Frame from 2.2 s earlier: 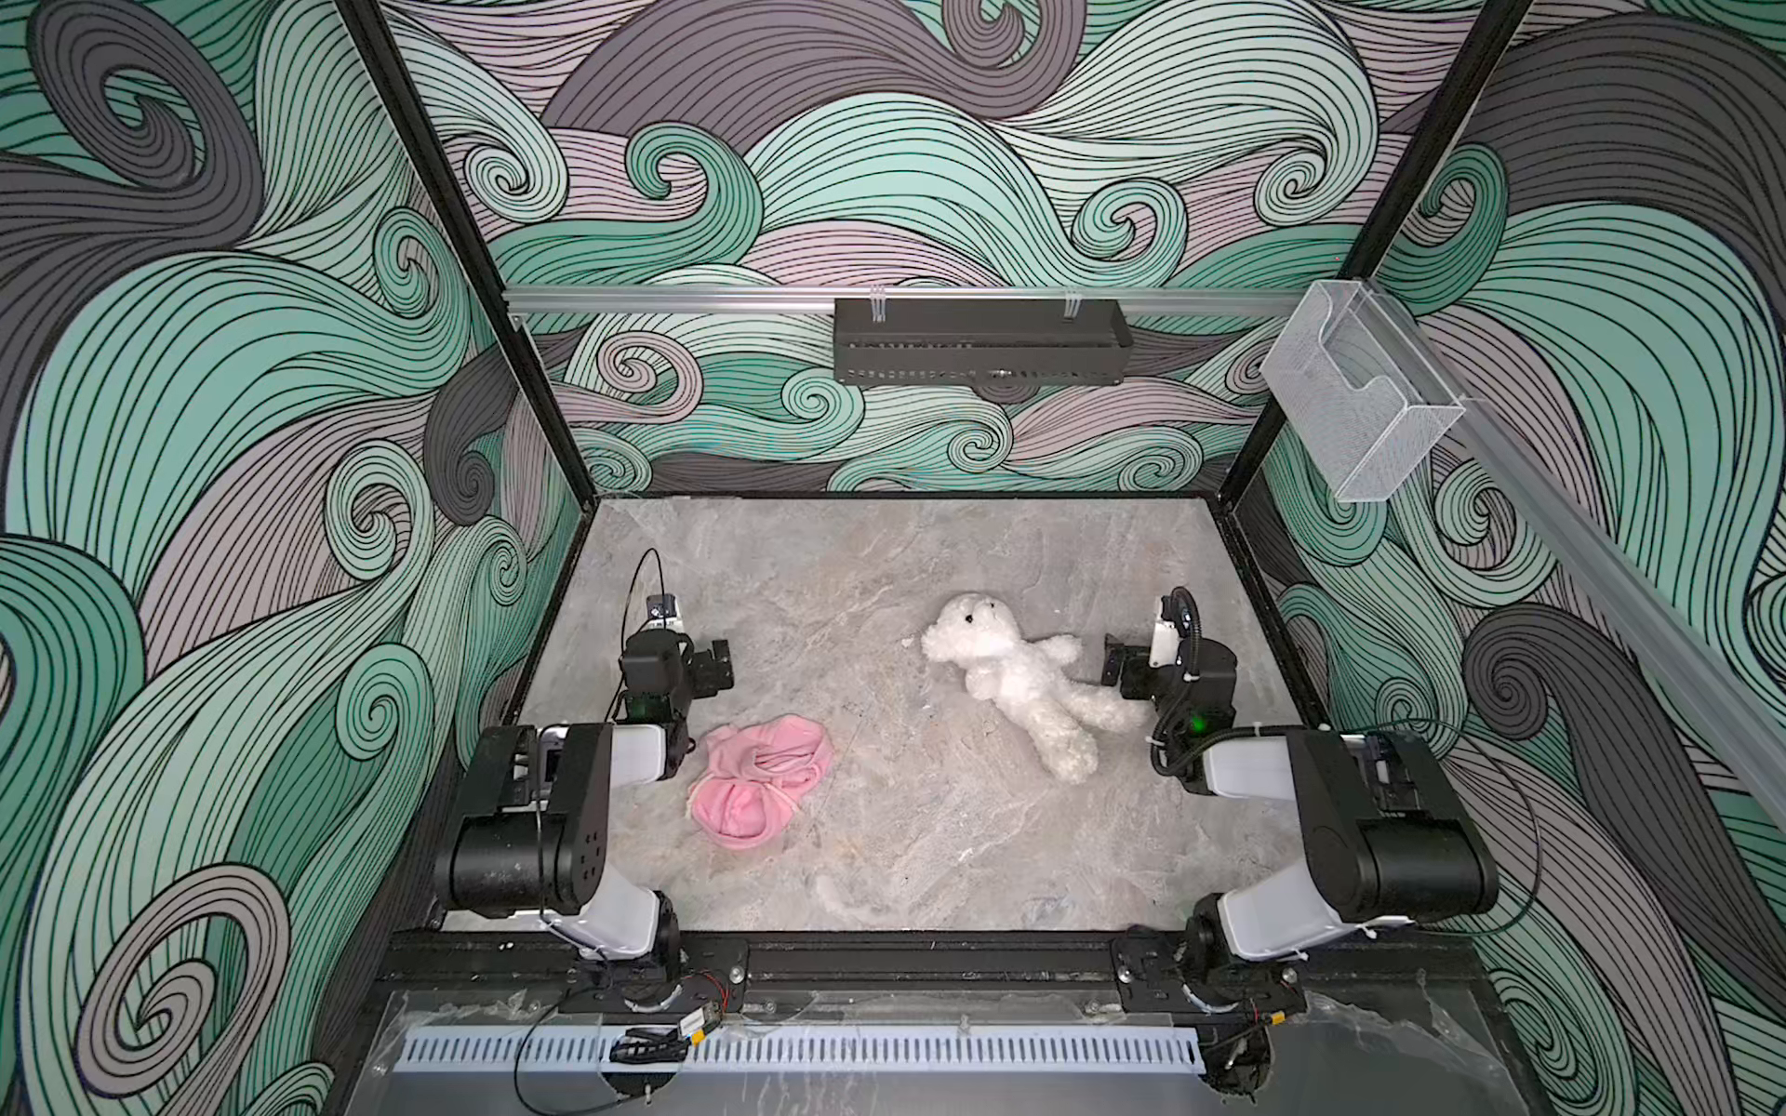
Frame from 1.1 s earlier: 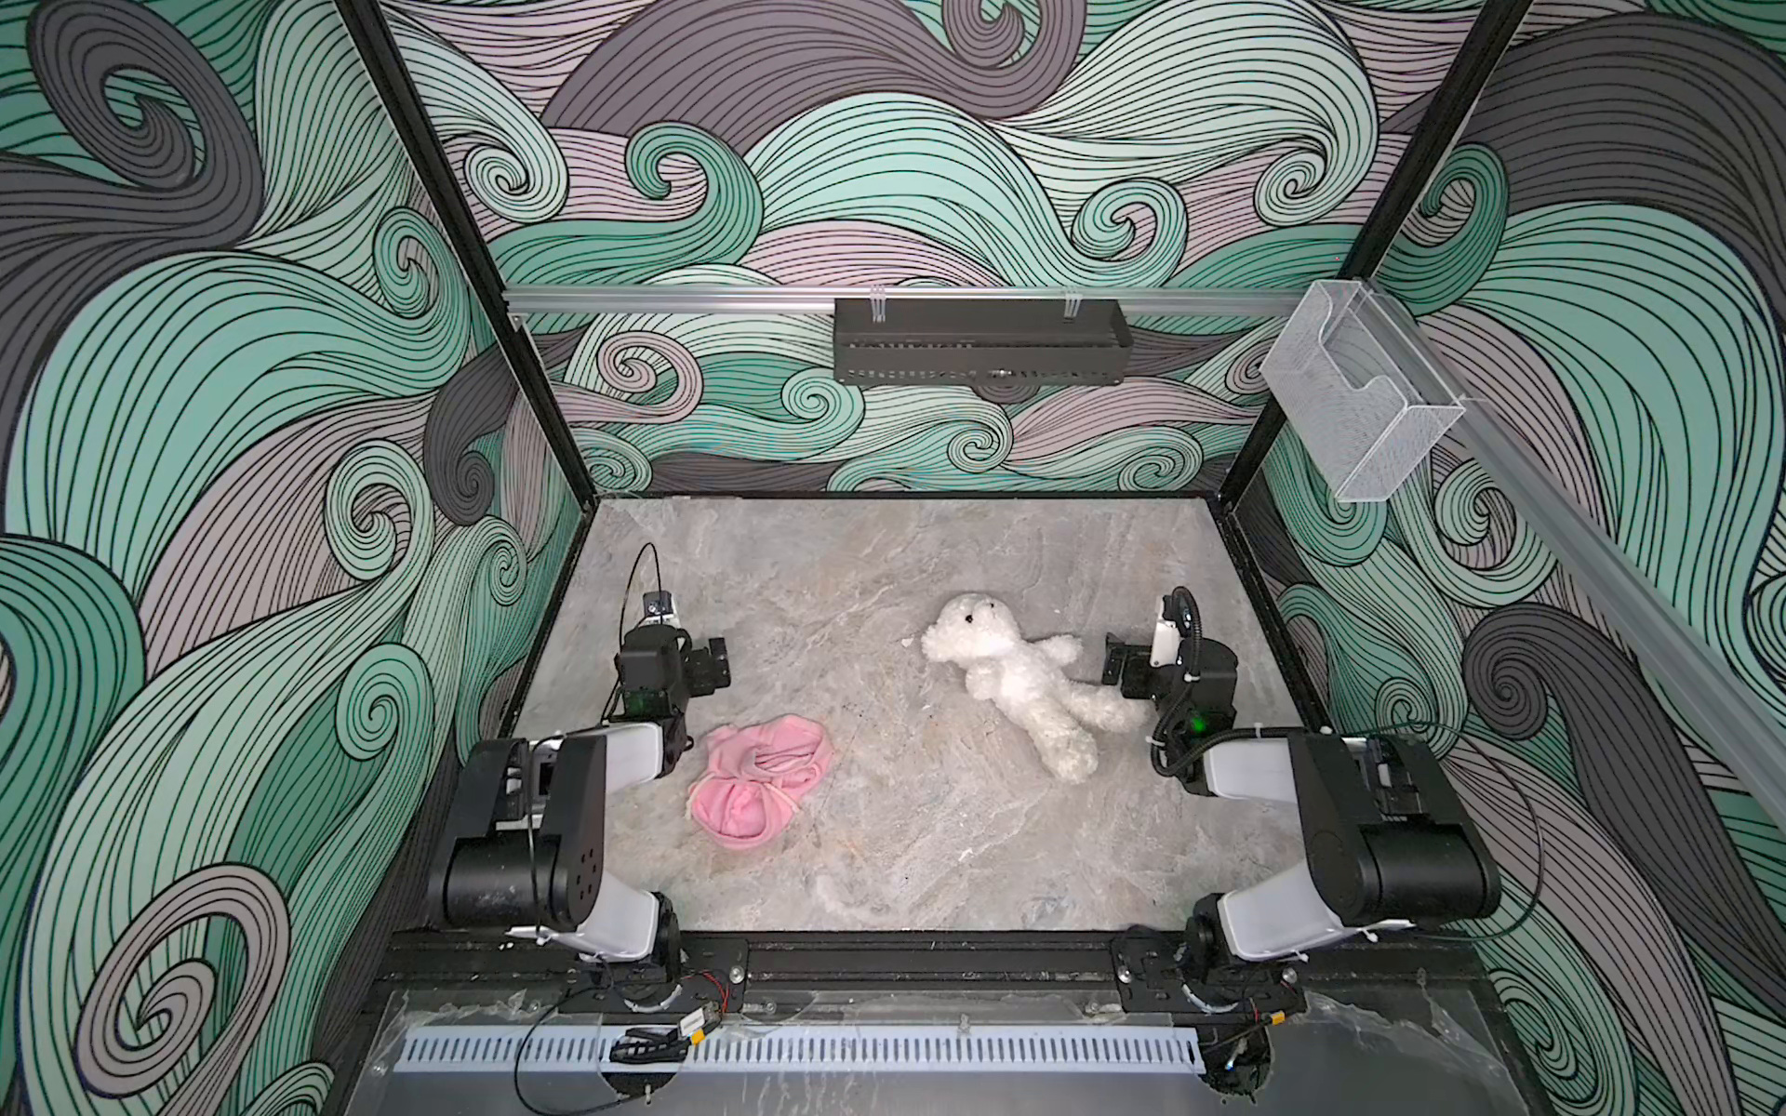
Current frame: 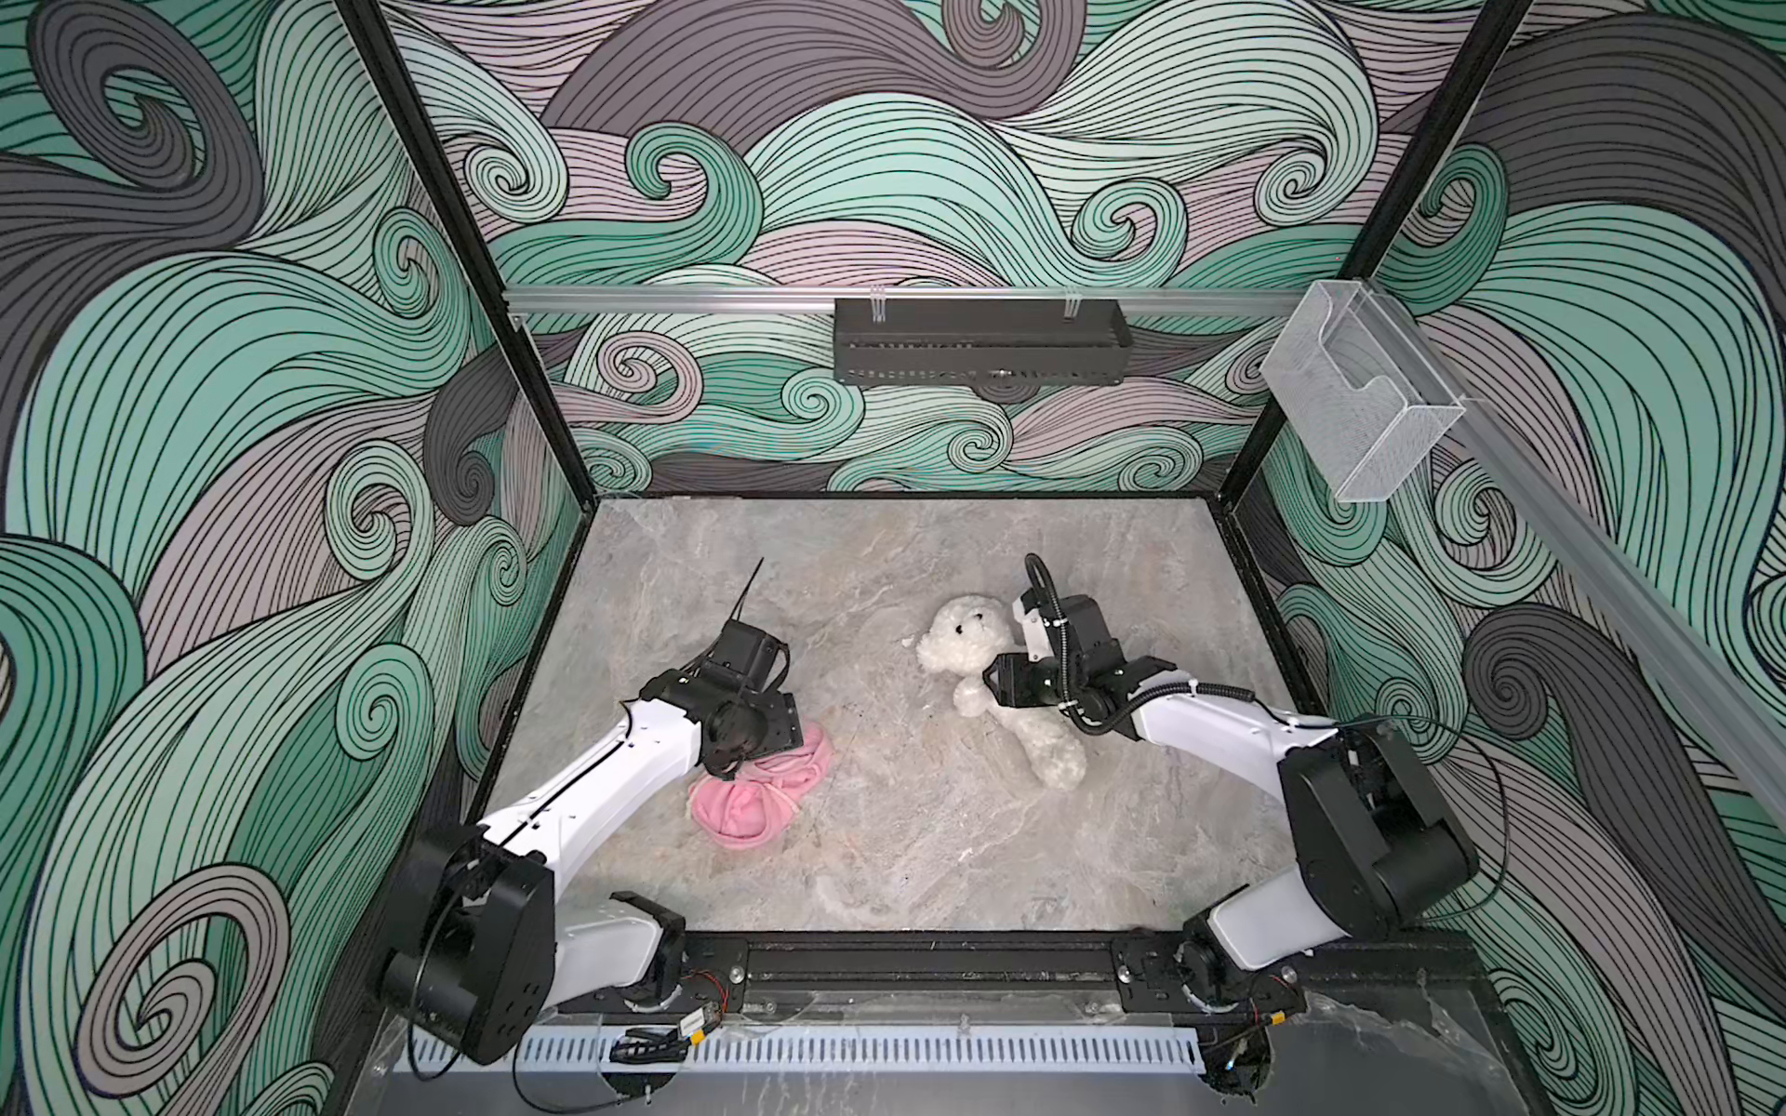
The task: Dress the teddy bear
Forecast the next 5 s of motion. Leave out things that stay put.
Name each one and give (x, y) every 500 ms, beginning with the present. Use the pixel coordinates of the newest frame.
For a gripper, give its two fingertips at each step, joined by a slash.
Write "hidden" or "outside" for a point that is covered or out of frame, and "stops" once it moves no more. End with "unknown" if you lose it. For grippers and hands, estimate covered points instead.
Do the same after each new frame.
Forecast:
small pink hoodie: (756, 781) (808, 735) (860, 689) (856, 686) (852, 683) stops
robot's left gripper: (741, 745)/(793, 729) (765, 725)/(784, 723) (882, 643)/(888, 644) (842, 654)/(882, 651) (884, 647)/(892, 645) (850, 645)/(852, 645) (842, 662)/(843, 662) (810, 689)/(821, 688) (821, 692)/(844, 688) (833, 678)/(841, 677) (822, 653)/(823, 652)
robot's right gripper: (985, 677)/(1018, 677) (993, 673)/(1030, 670) (1004, 664)/(1043, 659) (970, 674)/(1005, 665) (973, 665)/(1010, 657) (904, 662)/(938, 649) (858, 690)/(887, 679) (871, 659)/(872, 659) (865, 653)/(867, 653) (868, 657)/(869, 657) (873, 673)/(911, 665)

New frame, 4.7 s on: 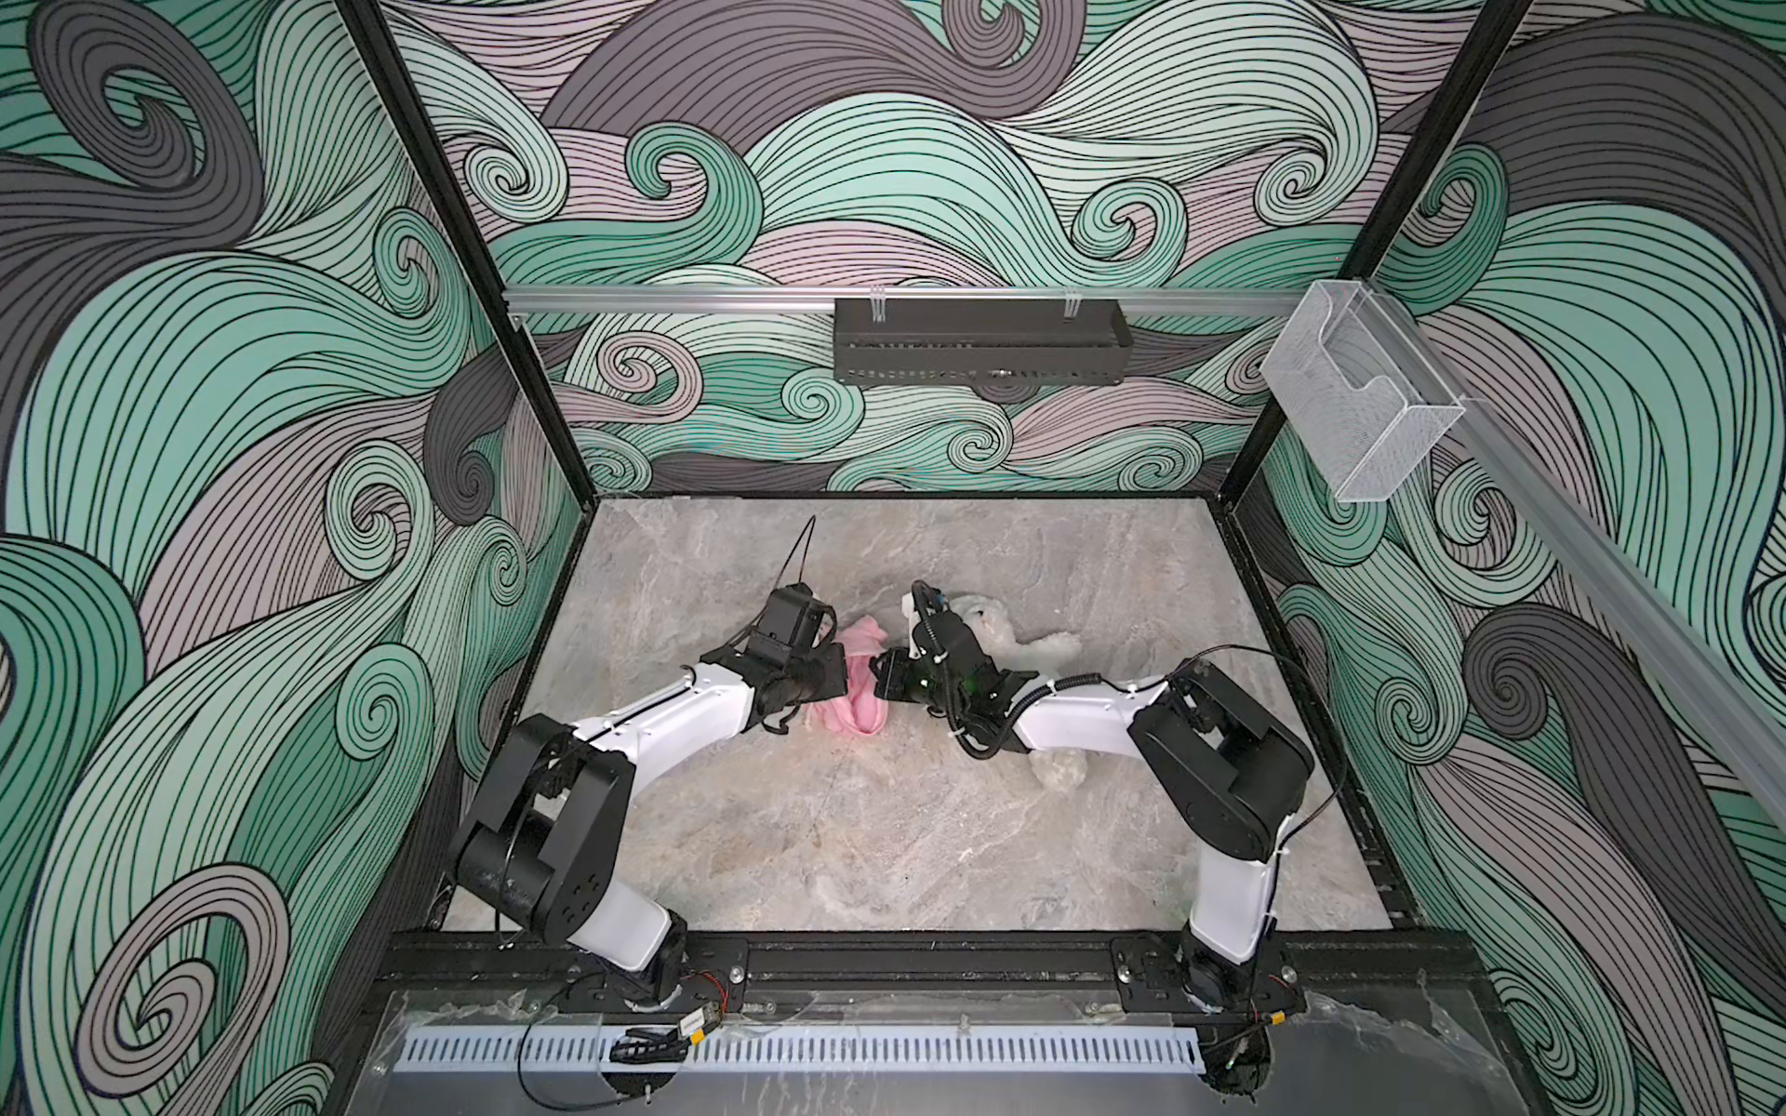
white teddy bear: (1027, 681) (1027, 681) (1023, 683) (983, 728) (947, 735) (943, 728) (941, 728) (935, 734) (929, 748) (941, 752) (949, 737)
robot's left gripper: (833, 672)/(835, 672) (822, 657)/(823, 657) (828, 659)/(829, 659) (842, 660)/(843, 660) (846, 664)/(847, 664) (853, 669)/(854, 669) (866, 671)/(867, 671) (870, 657)/(872, 656) (881, 651)/(882, 651) (883, 662)/(884, 663) (884, 666)/(885, 666)
robot's right gripper: (872, 662)/(874, 662) (916, 641)/(968, 618) (958, 661)/(1008, 641) (950, 696)/(958, 689) (879, 724)/(882, 719) (896, 694)/(901, 693) (890, 694)/(897, 693) (883, 706)/(888, 703) (886, 735)/(889, 728) (900, 745)/(901, 736) (913, 717)/(916, 709)

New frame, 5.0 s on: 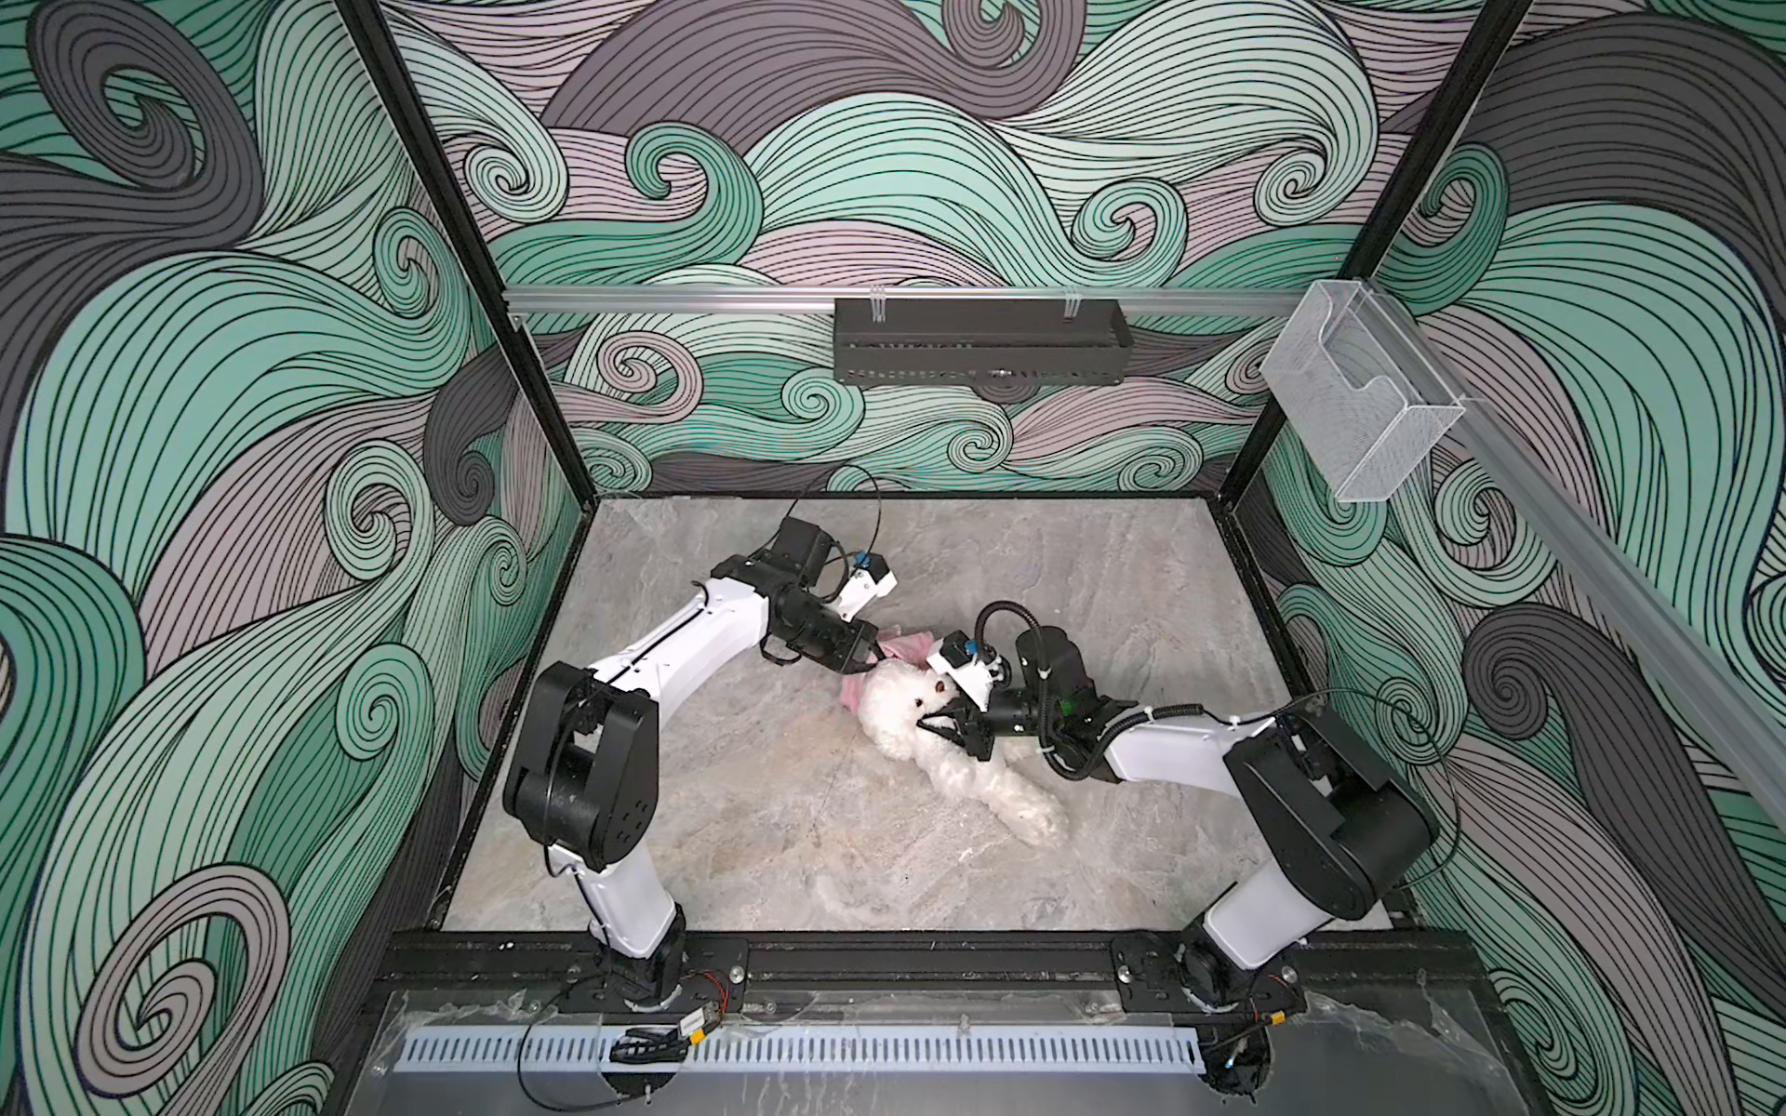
small pink hoodie: (879, 667) (865, 661) (849, 663) (841, 660) (842, 654) (852, 651) (854, 655) (851, 662) (850, 669) (861, 672) (873, 671)
robot's left gripper: (884, 666)/(885, 666) (886, 667)/(887, 668) (888, 664)/(889, 665) (896, 650)/(898, 650) (908, 653)/(920, 653) (917, 662)/(938, 661) (885, 652)/(928, 660) (849, 630)/(894, 639) (807, 674)/(823, 671) (858, 672)/(879, 669) (878, 685)/(909, 680)
robot's right gripper: (913, 717)/(916, 709) (932, 683)/(938, 677) (913, 682)/(920, 677) (902, 684)/(909, 679) (894, 682)/(900, 677) (894, 682)/(900, 678) (895, 684)/(900, 679) (895, 693)/(900, 687) (909, 701)/(914, 694) stops

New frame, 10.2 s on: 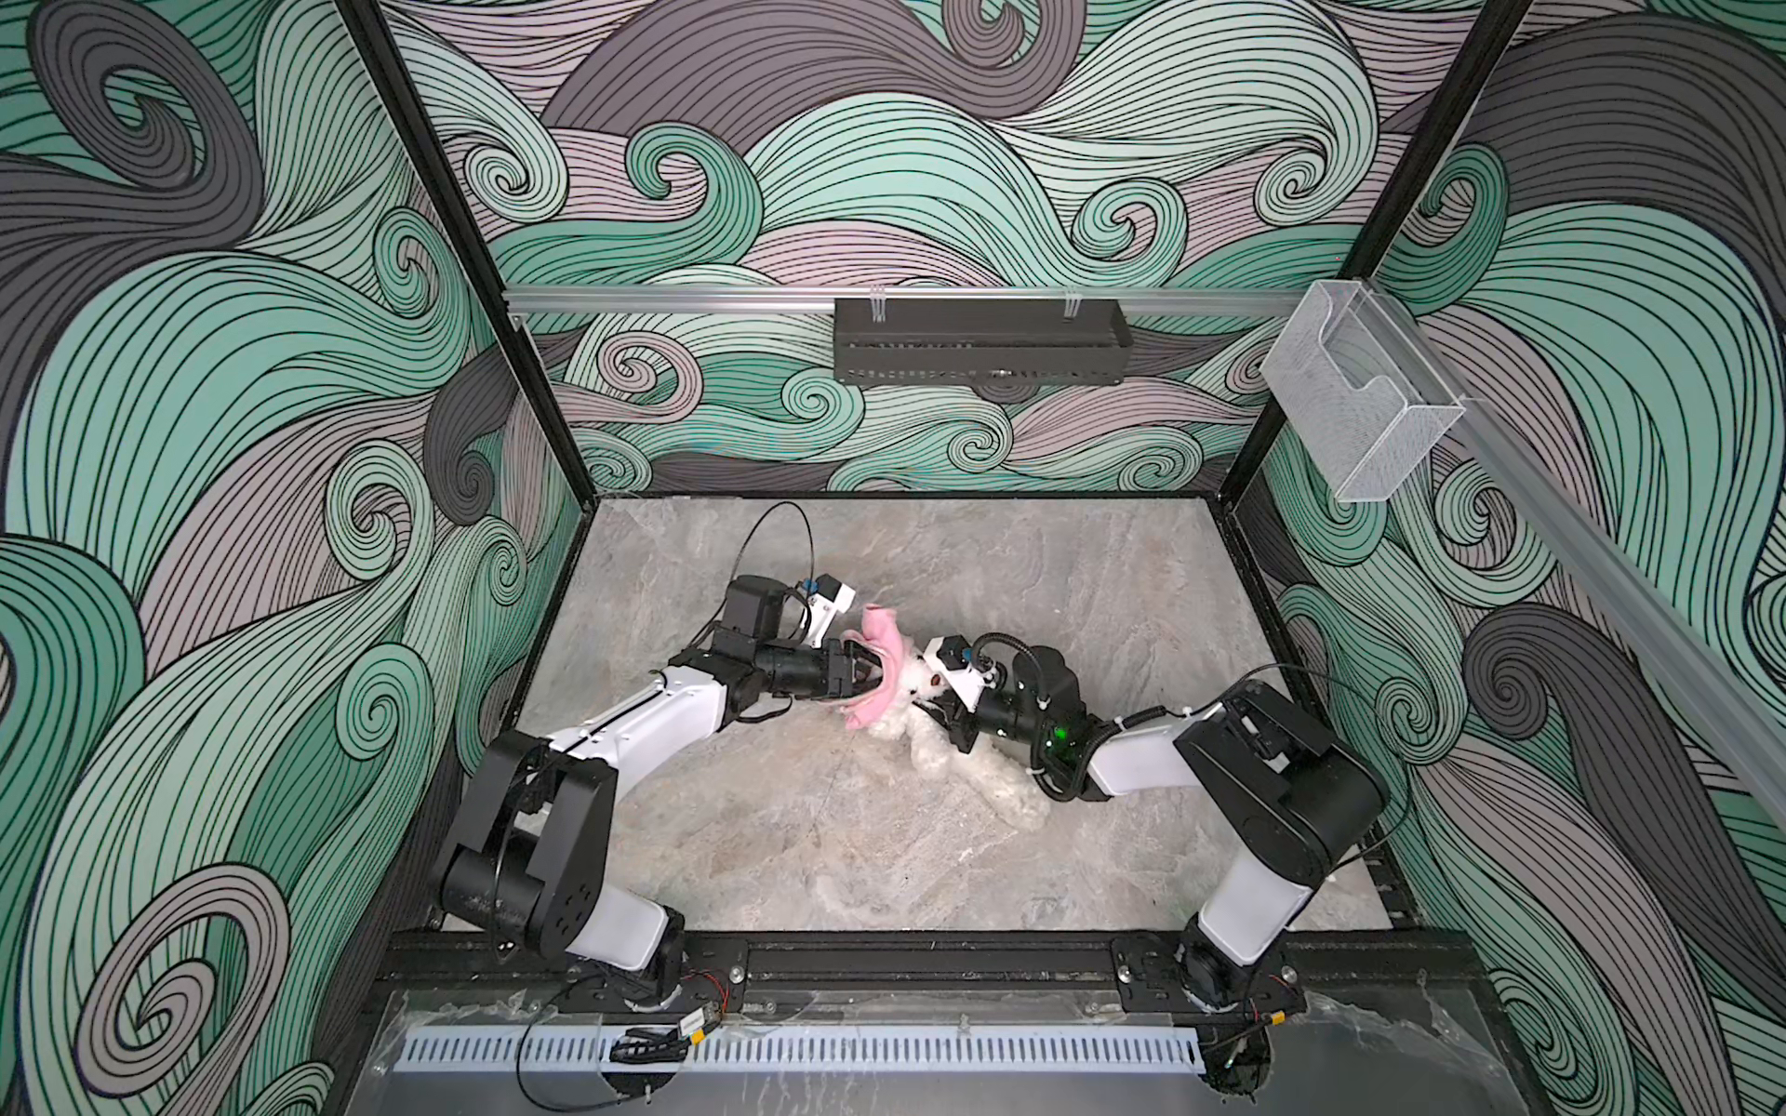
white teddy bear: (954, 717) (954, 717) (956, 715) (958, 713) (960, 712) (959, 695) (954, 675) (954, 675) (953, 675) (946, 675) (933, 673)
robot's right gripper: (906, 692)/(910, 685) (908, 694)/(912, 687) (908, 692)/(912, 685) (908, 691)/(911, 684) (909, 689)/(912, 682) (942, 693)/(978, 658) (918, 651)/(926, 648) (899, 653)/(905, 652) (914, 654)/(915, 654) (941, 661)/(942, 661) (934, 666)/(935, 666)

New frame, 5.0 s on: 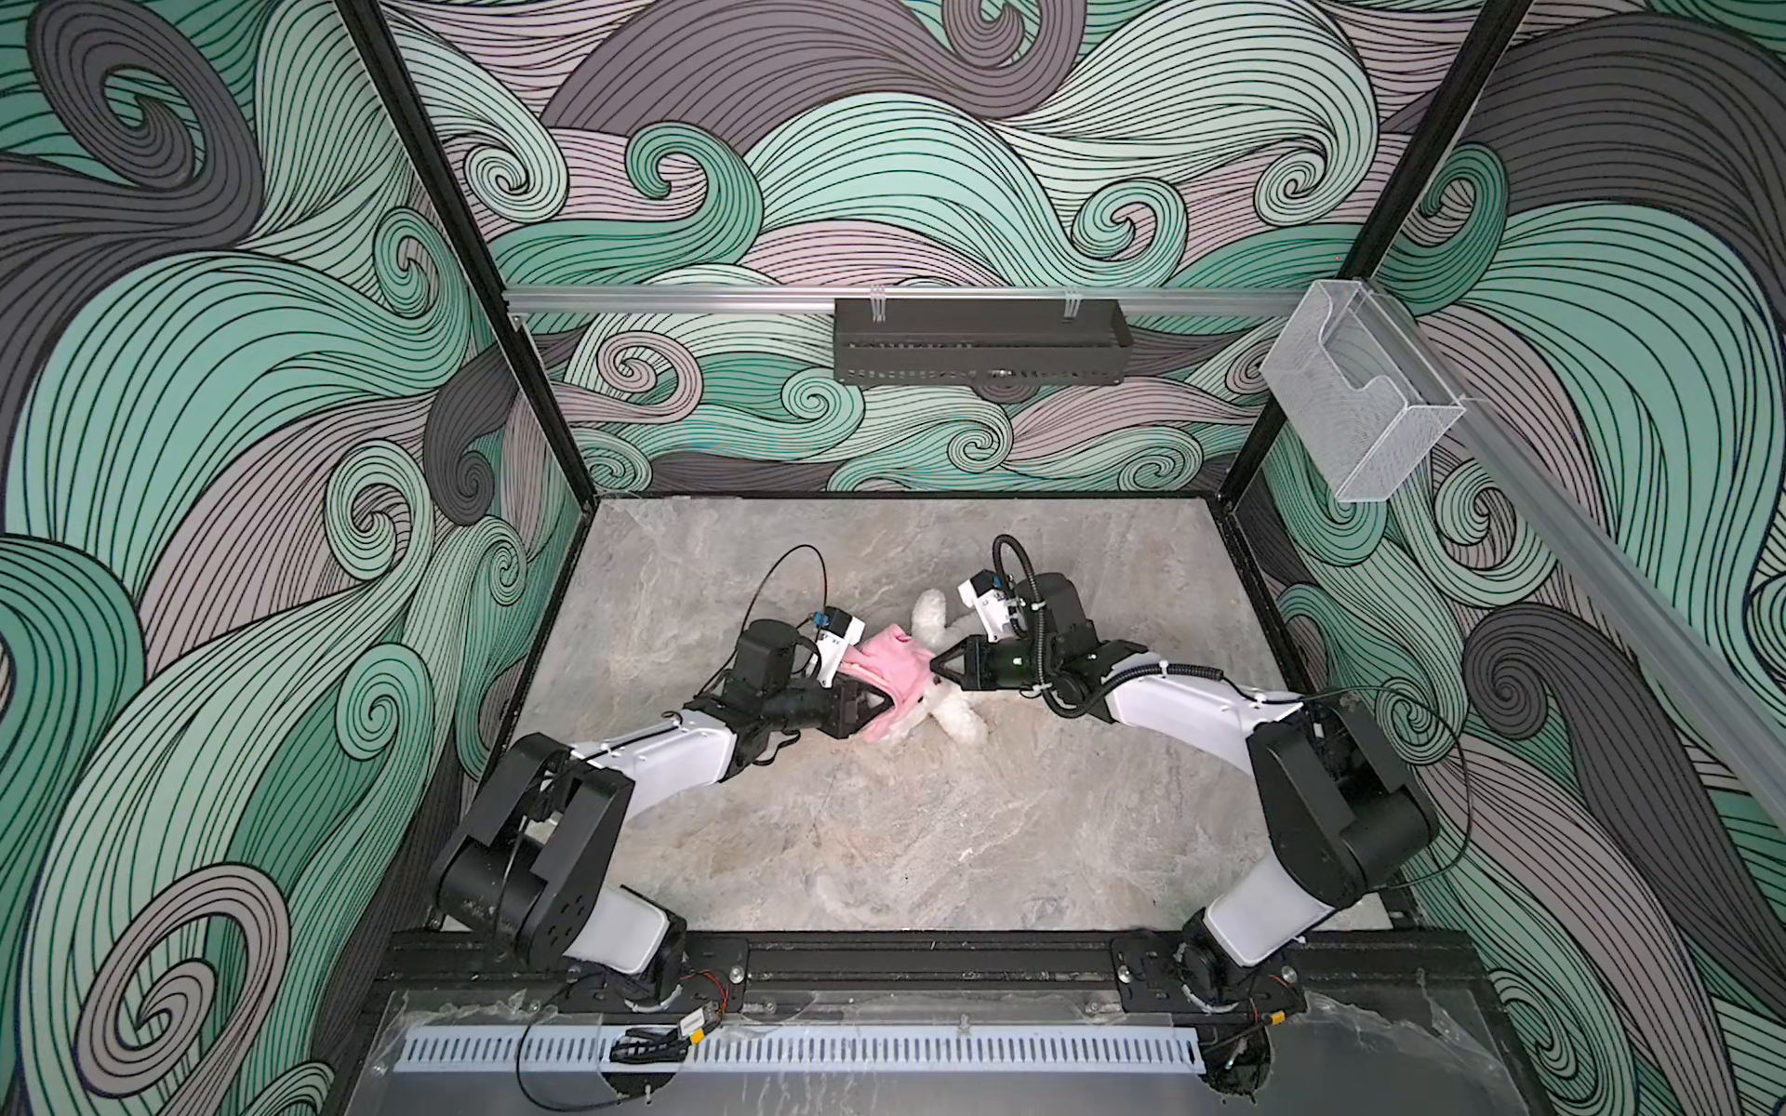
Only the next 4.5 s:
white teddy bear: (932, 672) (950, 649) (954, 636) (953, 631) (952, 631) (955, 631) (955, 640) (945, 658) (917, 665) (897, 666)
small pink hoodie: (885, 678) (892, 670) (889, 655) (882, 646) (879, 644) (890, 643) (900, 644) (893, 656) (867, 664) (845, 667)
robot's left gripper: (881, 696)/(891, 699) (878, 696)/(891, 700) (872, 698)/(888, 704) (869, 667)/(879, 669) (878, 650)/(891, 652) (897, 642)/(918, 641) (914, 647)/(915, 647) (892, 675)/(893, 676) (871, 676)/(873, 675) (864, 673)/(866, 673)
robot's right gripper: (935, 665)/(935, 665) (945, 658)/(946, 658) (931, 634)/(931, 634) (924, 621)/(925, 621) (920, 617)/(921, 617) (923, 617)/(924, 617) (935, 615)/(936, 615) (966, 646)/(967, 646) (939, 629)/(958, 622) (887, 693)/(898, 684)

